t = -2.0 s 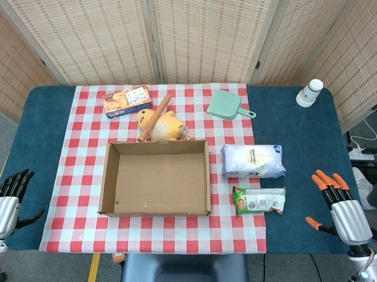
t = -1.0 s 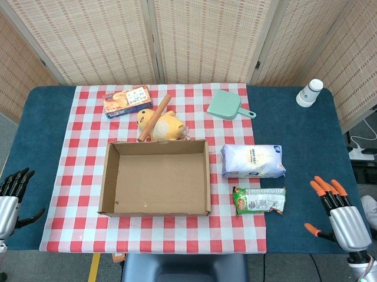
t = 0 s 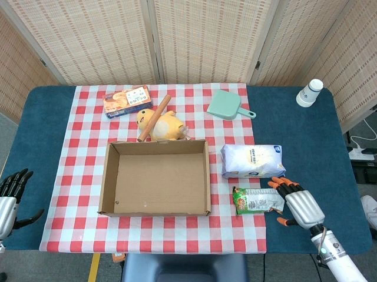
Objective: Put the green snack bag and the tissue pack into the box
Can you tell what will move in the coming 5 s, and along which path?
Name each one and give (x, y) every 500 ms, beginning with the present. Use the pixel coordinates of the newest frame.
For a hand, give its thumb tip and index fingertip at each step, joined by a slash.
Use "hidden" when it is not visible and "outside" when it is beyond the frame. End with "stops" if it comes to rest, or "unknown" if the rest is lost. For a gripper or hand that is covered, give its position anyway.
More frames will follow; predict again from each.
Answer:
green snack bag: (259, 200) (259, 200) (259, 200) (259, 200) (260, 201) (260, 200) (261, 197) (234, 180) (186, 179) (162, 183) (168, 194)
right robot hand: (277, 219)/(268, 183) (271, 217)/(260, 184) (267, 215)/(257, 185) (265, 216)/(254, 186) (263, 214)/(256, 190) (263, 212)/(258, 192) (265, 208)/(261, 189) (243, 191)/(234, 172) (198, 189)/(186, 171) (171, 188)/(156, 169) (179, 178)/(153, 144)

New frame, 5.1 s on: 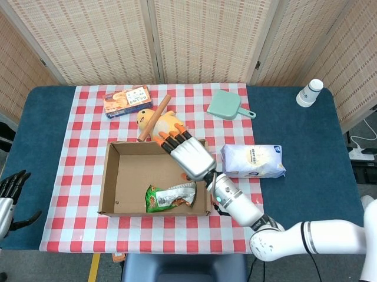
white and lavender tissue pack: (253, 161) (253, 161) (253, 161) (253, 161) (253, 161) (253, 161) (253, 161) (244, 146) (187, 158) (160, 169) (156, 171)
right robot hand: (182, 175)/(154, 138) (263, 163)/(246, 120) (276, 173)/(264, 132) (271, 175)/(258, 137) (259, 175)/(244, 139) (259, 175)/(247, 141) (257, 171)/(249, 144) (249, 159)/(240, 129) (201, 172)/(184, 140) (175, 181)/(157, 150) (180, 177)/(158, 138)

